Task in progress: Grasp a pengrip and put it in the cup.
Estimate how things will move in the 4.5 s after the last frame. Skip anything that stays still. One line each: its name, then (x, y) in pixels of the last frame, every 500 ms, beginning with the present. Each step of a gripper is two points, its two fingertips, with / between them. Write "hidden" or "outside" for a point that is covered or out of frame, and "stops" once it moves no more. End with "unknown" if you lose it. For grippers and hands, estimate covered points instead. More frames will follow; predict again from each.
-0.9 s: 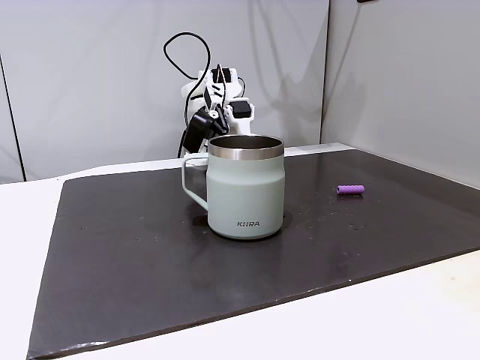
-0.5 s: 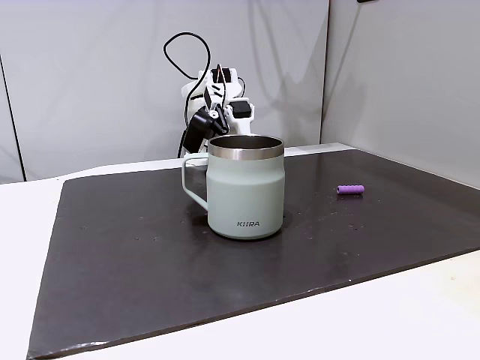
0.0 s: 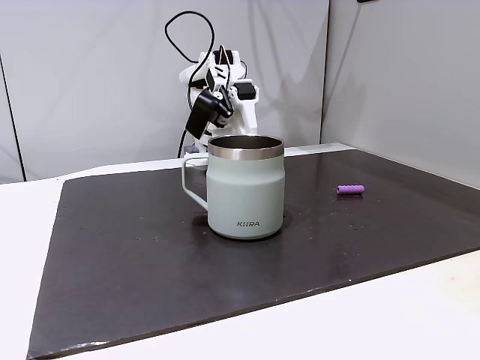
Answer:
purple pen grip: (350, 190) (350, 190) (350, 190) (350, 190) (350, 190) (348, 188) (338, 166) (312, 132) (265, 114) (238, 103)
white robot gripper: (254, 142)/(251, 141) (292, 137)/(288, 134) (314, 154)/(311, 151) (336, 170)/(329, 166) (357, 185)/(344, 179) (358, 190)/(348, 185) (344, 169)/(337, 166) (317, 134)/(309, 131) (271, 116)/(263, 112) (243, 105)/(235, 101)

